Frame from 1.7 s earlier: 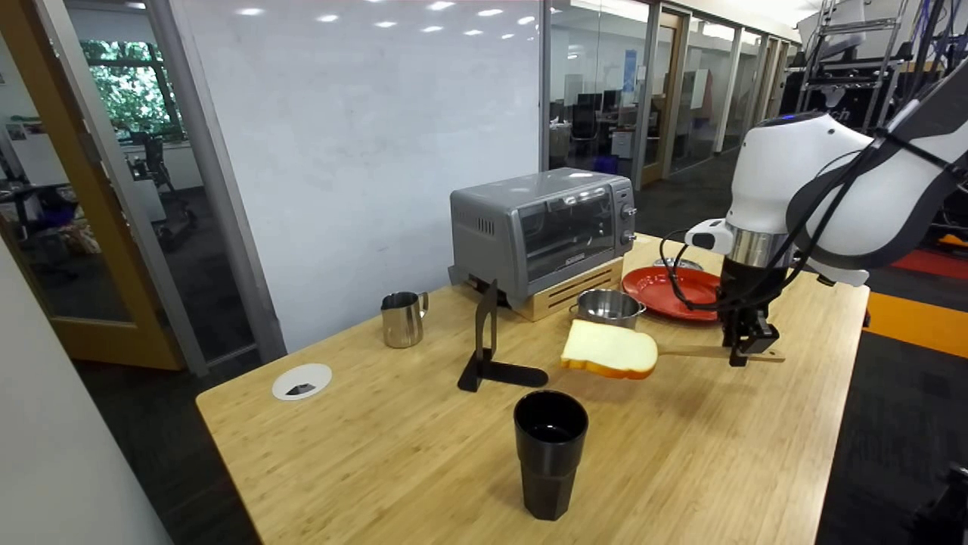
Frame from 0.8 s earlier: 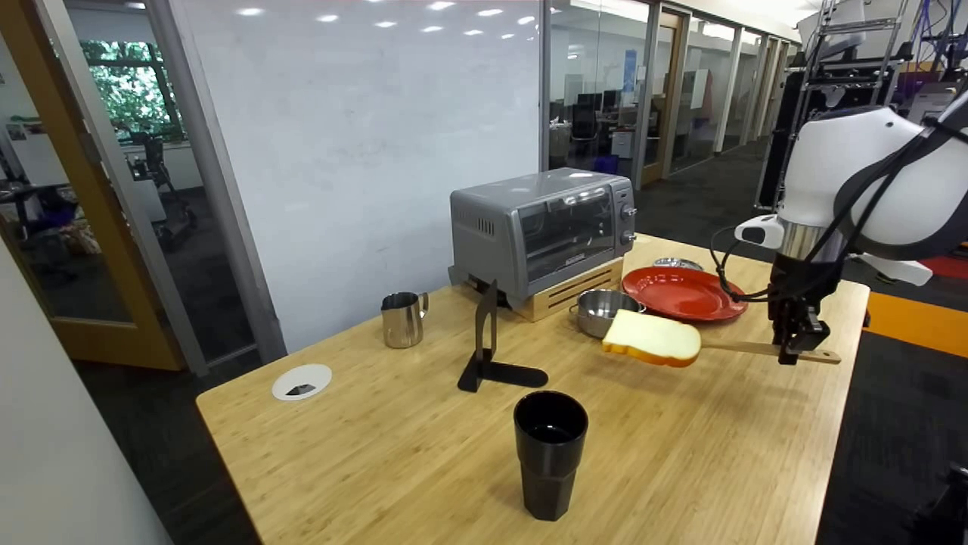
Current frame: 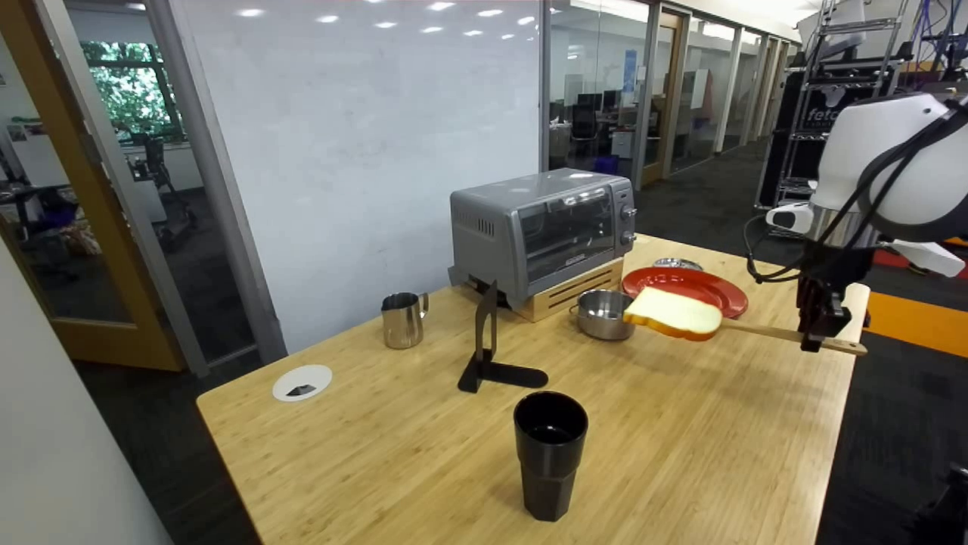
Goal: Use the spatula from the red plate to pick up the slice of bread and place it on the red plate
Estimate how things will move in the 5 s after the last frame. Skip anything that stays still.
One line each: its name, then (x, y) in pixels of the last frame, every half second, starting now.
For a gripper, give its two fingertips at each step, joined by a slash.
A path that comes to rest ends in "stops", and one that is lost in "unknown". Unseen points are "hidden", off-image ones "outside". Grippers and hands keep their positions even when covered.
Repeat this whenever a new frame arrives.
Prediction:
slice of bread: (673, 313) (691, 302) (707, 291) (715, 286) (720, 283) (717, 283) (697, 286) (699, 296) stops
wooden slotted spatula: (750, 329) (770, 321) (785, 315) (790, 313) (792, 313) (785, 313) (761, 313) (765, 319) (757, 313) stops
gripper: (805, 340)/(810, 349) (826, 338)/(829, 346) (844, 336)/(844, 343) (852, 336)/(850, 342) (857, 340)/(853, 345) (837, 336)/(832, 340) (813, 336)/(806, 340) (814, 341)/(806, 344) (806, 329)/(798, 331) (803, 325)/(796, 327) (815, 323)/(808, 325)

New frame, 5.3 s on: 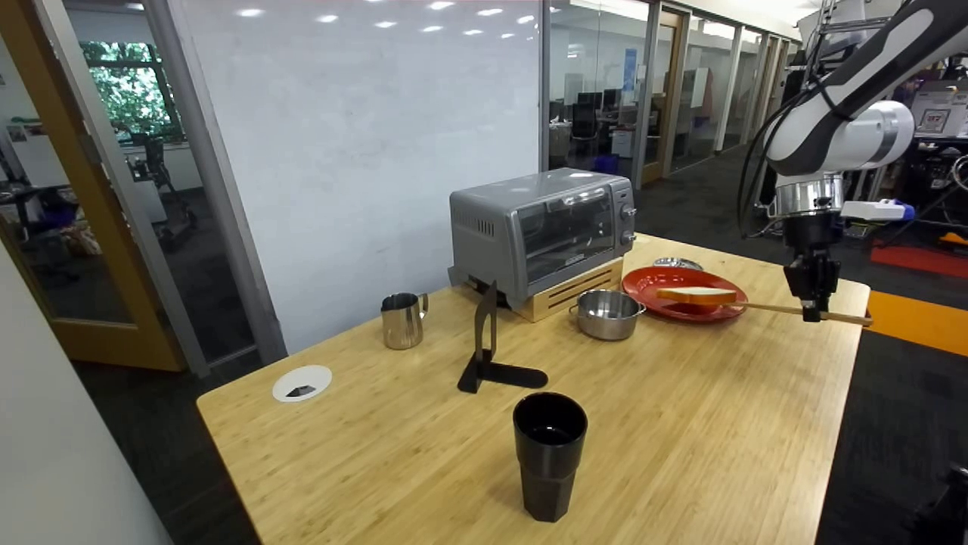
wooden slotted spatula: (768, 307) (771, 304) (768, 293) (770, 290) (776, 287) (783, 278) (805, 276) (829, 277) (842, 279) (812, 284) (756, 296)
gripper: (822, 320)/(815, 321) (827, 313)/(821, 316) (817, 296)/(812, 300) (823, 294)/(819, 298) (830, 285)/(827, 290) (843, 270)/(842, 275) (868, 261)/(869, 266) (907, 256)/(910, 261) (931, 256)/(936, 261) (874, 266)/(883, 274) (808, 289)/(815, 298)

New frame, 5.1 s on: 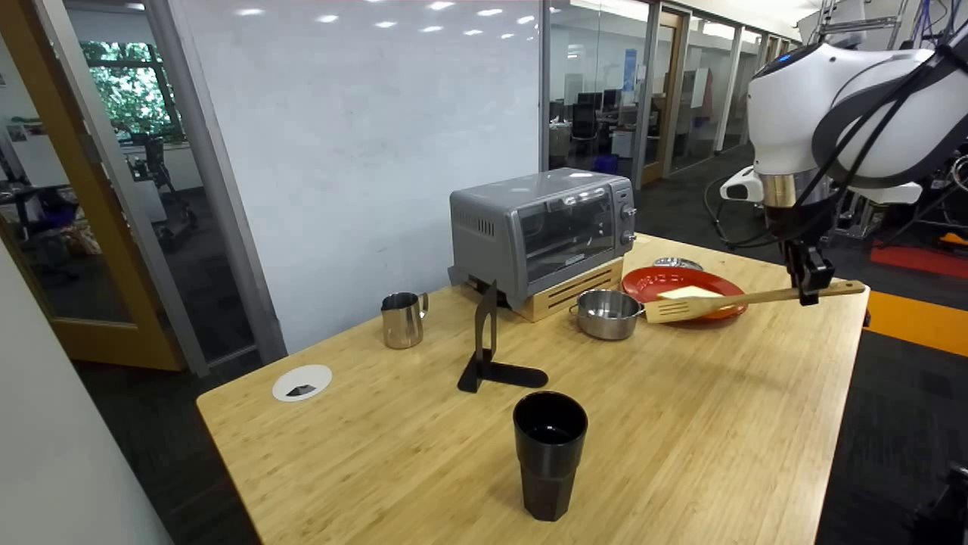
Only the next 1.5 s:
wooden slotted spatula: (749, 298) (726, 316) (707, 340) (694, 368)
gripper: (802, 292)/(810, 301) (779, 315)/(786, 324) (756, 339)/(764, 348) (739, 358)/(752, 370)

